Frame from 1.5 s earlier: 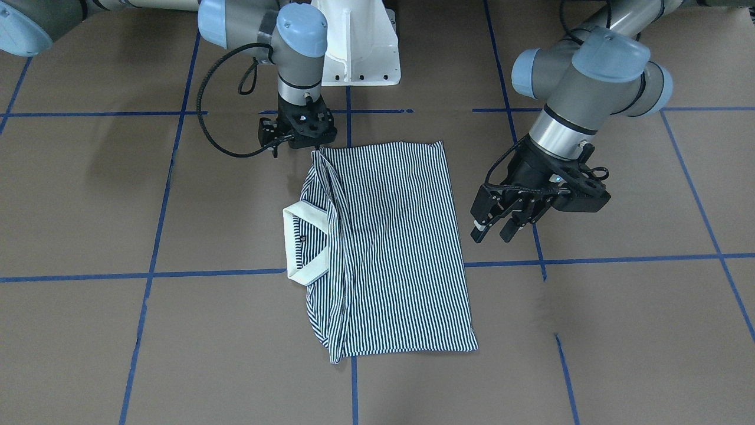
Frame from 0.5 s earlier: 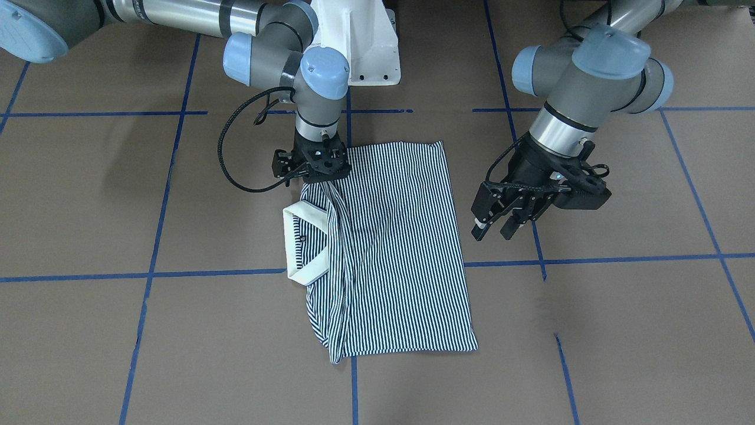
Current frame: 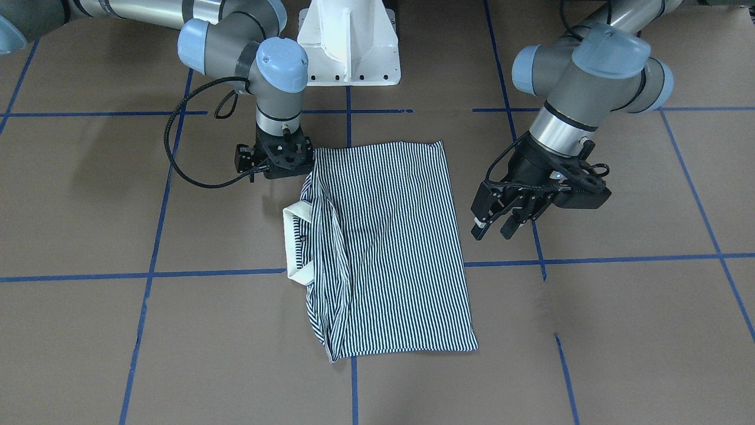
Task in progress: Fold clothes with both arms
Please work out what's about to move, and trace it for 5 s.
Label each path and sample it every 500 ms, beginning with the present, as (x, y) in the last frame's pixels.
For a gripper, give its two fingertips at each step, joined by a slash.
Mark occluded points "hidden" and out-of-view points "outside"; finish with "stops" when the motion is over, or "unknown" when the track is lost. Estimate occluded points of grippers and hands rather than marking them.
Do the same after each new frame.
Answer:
robot's left gripper: (503, 238)/(476, 238) (502, 235)/(475, 234) (502, 233)/(475, 233) (502, 233)/(475, 233) (502, 233)/(475, 233) (502, 233)/(475, 233) (498, 223)/(473, 224) (466, 163)/(445, 166) (446, 143)/(426, 148) (438, 141)/(422, 146) (429, 141)/(428, 141)
robot's right gripper: (294, 174)/(255, 180) (324, 167)/(284, 166) (335, 163)/(308, 153) (337, 171)/(313, 159) (337, 177)/(316, 165) (326, 167)/(324, 166) (324, 159)/(323, 159) (320, 152)/(319, 151) stops

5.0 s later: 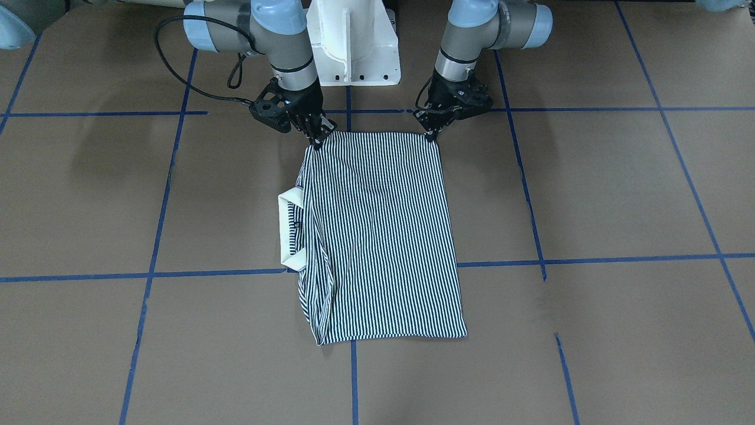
striped shirt with white collar: (377, 237) (370, 236) (363, 234) (365, 247) (366, 257) (365, 258) (364, 259) (365, 262) stops
robot's left gripper: (429, 142)/(429, 142) (417, 113)/(417, 113) (427, 168)/(427, 169) (441, 244)/(440, 244) (475, 328)/(465, 330) (482, 305)/(455, 308) (403, 247)/(403, 247) (390, 259)/(389, 259) (423, 323)/(422, 323) (434, 334)/(434, 334) (428, 283)/(427, 283)
robot's right gripper: (318, 147)/(317, 147) (306, 124)/(305, 123) (309, 173)/(308, 172) (318, 256)/(317, 255) (317, 326)/(298, 311) (305, 341)/(266, 315) (287, 312)/(249, 291) (284, 302)/(246, 282) (281, 277)/(245, 260) (313, 260)/(278, 244) (321, 258)/(286, 242)

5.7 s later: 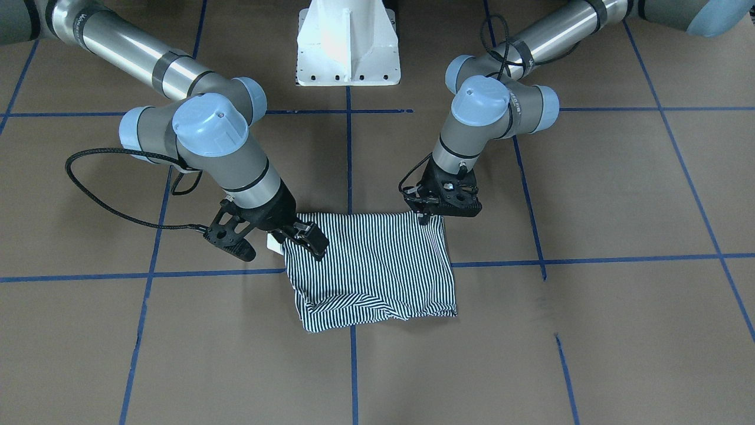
robot's left gripper: (421, 224)/(421, 224) (427, 225)/(427, 225) (451, 223)/(451, 223) (476, 224)/(476, 224) (590, 233)/(589, 233) (742, 230)/(740, 229) outside outside/(747, 140) outside/(745, 140) outside/(744, 142) outside/(740, 140)
robot's right gripper: (321, 257)/(286, 241) (321, 257)/(286, 241) (320, 258)/(284, 242) (303, 265)/(268, 247) (174, 279)/(139, 263) (27, 256)/outside outside outside stops

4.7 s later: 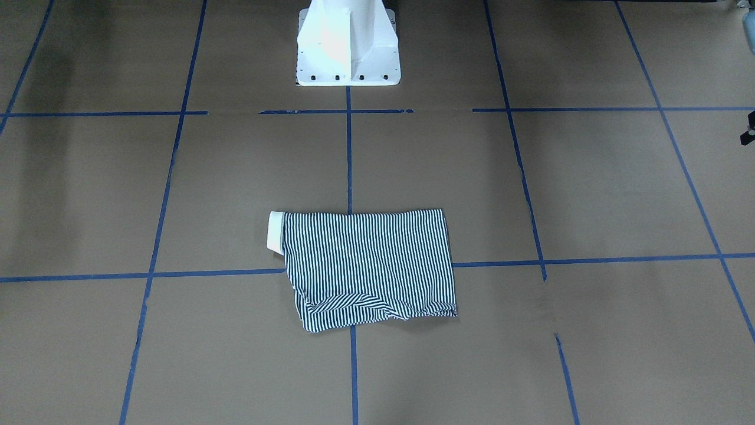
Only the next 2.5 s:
robot's left gripper: outside/(743, 143) outside/(744, 138) outside outside stops

